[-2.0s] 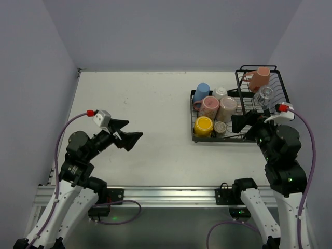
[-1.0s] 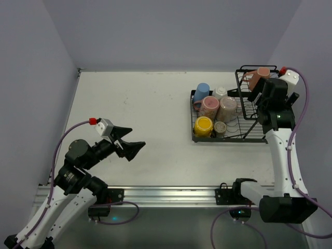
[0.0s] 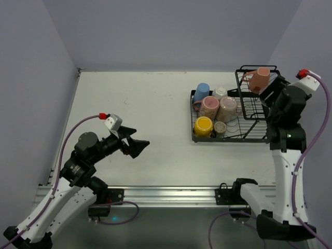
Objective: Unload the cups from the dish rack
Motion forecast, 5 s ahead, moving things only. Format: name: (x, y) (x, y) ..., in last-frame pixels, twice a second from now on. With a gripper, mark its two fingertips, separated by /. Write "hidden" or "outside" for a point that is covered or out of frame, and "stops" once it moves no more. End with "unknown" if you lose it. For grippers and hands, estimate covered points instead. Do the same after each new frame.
clear glass tumbler: hidden (209, 102) (183, 99) (157, 97) (132, 94) hidden (108, 112) stops
robot's left gripper: (137, 131)/(149, 142) (152, 123)/(158, 131) (158, 122)/(160, 127) (157, 121)/(157, 121) (130, 96)/(130, 96) (117, 110)/(117, 110) (108, 111)/(118, 110) (113, 91)/(131, 91) (136, 130)/(148, 139) (144, 137)/(155, 150) (144, 138)/(155, 151)
robot's right gripper: (271, 87)/(285, 96) (209, 102)/(219, 101) (169, 121)/(173, 118) (162, 118)/(166, 116) (177, 131)/(187, 128) (180, 143)/(193, 139) (181, 142)/(194, 137) (215, 95)/(234, 97) (250, 67)/(270, 75) (253, 75)/(273, 79) (250, 77)/(270, 78)

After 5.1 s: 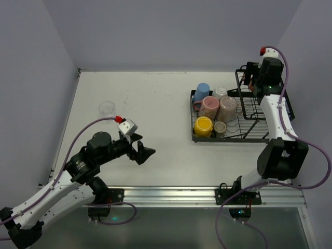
salmon mug with white interior: (258, 80) (258, 79) (258, 77) (256, 75) (236, 73) (199, 94) (174, 113) (165, 113) (139, 111) (131, 105) (127, 105)
robot's left gripper: (143, 138)/(155, 151) (142, 137)/(154, 149) (142, 137)/(155, 149) (143, 137)/(155, 149) (151, 129)/(162, 140) (164, 120)/(173, 128) (169, 119)/(175, 124) (168, 120)/(169, 121) (143, 116)/(145, 116) (136, 111)/(137, 111) (130, 110)/(132, 110)
robot's right gripper: (251, 77)/(270, 79) (251, 75)/(270, 77) (253, 75)/(269, 77) (257, 70)/(273, 75) (239, 67)/(255, 71) (188, 100)/(195, 100) (173, 112)/(176, 113) (169, 114)/(170, 116) (169, 123)/(175, 124) (170, 134)/(180, 133) (172, 136)/(183, 133)

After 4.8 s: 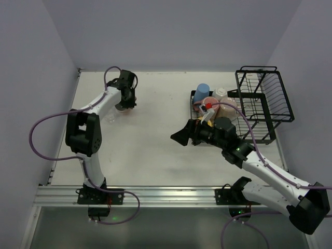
yellow mug with black handle: (203, 128) (203, 128) (203, 128) (203, 128) (203, 128) (203, 128) (200, 120) (183, 120) (171, 123) (165, 117) (160, 103)
robot's left gripper: (130, 108)/(132, 108) (127, 107)/(136, 107) (126, 94)/(143, 93) (139, 111)/(154, 116) (135, 122)/(150, 128) (135, 122)/(150, 128) (143, 123)/(155, 128) (158, 125)/(162, 130) (166, 128)/(167, 133) (167, 129)/(167, 130) (162, 111)/(163, 111)
robot's right gripper: (172, 136)/(182, 134) (173, 136)/(185, 133) (185, 129)/(200, 126) (194, 127)/(211, 125) (195, 127)/(212, 125) (195, 128)/(210, 126) (199, 119)/(216, 118) (179, 121)/(188, 120) (171, 123)/(176, 122) (167, 126)/(169, 126) (176, 123)/(181, 123)

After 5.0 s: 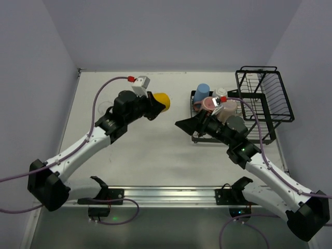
yellow mug with black handle: (159, 102) (153, 102) (150, 104) stops
small speckled beige cup: hidden hidden hidden hidden (219, 130) (219, 130) (219, 130) (219, 130) hidden (186, 119) (174, 126)
robot's left gripper: (163, 106)/(164, 106) (164, 104)/(164, 104) (158, 107)/(158, 107) (151, 103)/(160, 104) (151, 83)/(168, 86) (139, 122)/(153, 128) (137, 124)/(150, 133) (141, 128)/(153, 138) (143, 129)/(154, 138) (155, 135)/(159, 138) (163, 135)/(166, 139)
robot's right gripper: (176, 123)/(184, 122) (185, 128)/(198, 125) (188, 129)/(201, 126) (196, 124)/(212, 123) (204, 113)/(221, 115) (211, 120)/(225, 124) (211, 129)/(226, 134) (213, 127)/(225, 131) (208, 123)/(220, 127) (183, 121)/(191, 121) (170, 129)/(173, 128)

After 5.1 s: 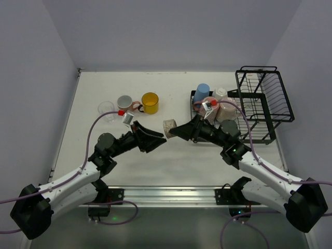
small speckled beige cup: (170, 129) (165, 130) (155, 124) (130, 127) (107, 133) (101, 134) (101, 134) hidden hidden hidden hidden
robot's left gripper: (163, 135)/(166, 139) (165, 134)/(166, 137) (161, 129)/(161, 129) (129, 130)/(130, 130) (112, 134)/(112, 134) (99, 135)/(114, 131) (110, 116)/(127, 114) (126, 120)/(141, 125) (130, 121)/(144, 128) stops
robot's right gripper: (170, 131)/(173, 130) (165, 133)/(168, 134) (164, 133)/(166, 134) (172, 134)/(180, 133) (173, 141)/(184, 137) (177, 142)/(189, 138) (188, 125)/(205, 124) (200, 110)/(219, 112) (201, 108)/(218, 109) (200, 105)/(217, 107) (200, 104)/(216, 107)

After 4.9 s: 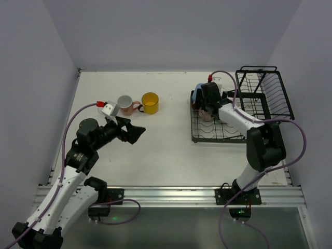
pink patterned mug: (208, 108) (205, 114) (200, 106) (174, 121) (162, 123) (150, 121) (132, 118) (120, 125) (119, 130) stops
robot's left gripper: (131, 121)/(144, 129) (133, 121)/(146, 129) (145, 127)/(153, 133) (159, 128)/(166, 136) (164, 129)/(165, 131) (153, 131)/(154, 131) (135, 127)/(136, 127) (123, 132)/(124, 132) (124, 133)/(125, 133) (114, 127)/(128, 127) (115, 110)/(132, 112)
robot's right gripper: (200, 104)/(216, 107) (200, 112)/(217, 114) (198, 103)/(214, 105) (172, 119)/(180, 121) (165, 119)/(169, 123) (163, 119)/(161, 123) (162, 120)/(163, 123) (167, 124)/(177, 123) (173, 130)/(185, 127) (175, 125)/(189, 121) (184, 111)/(202, 109)

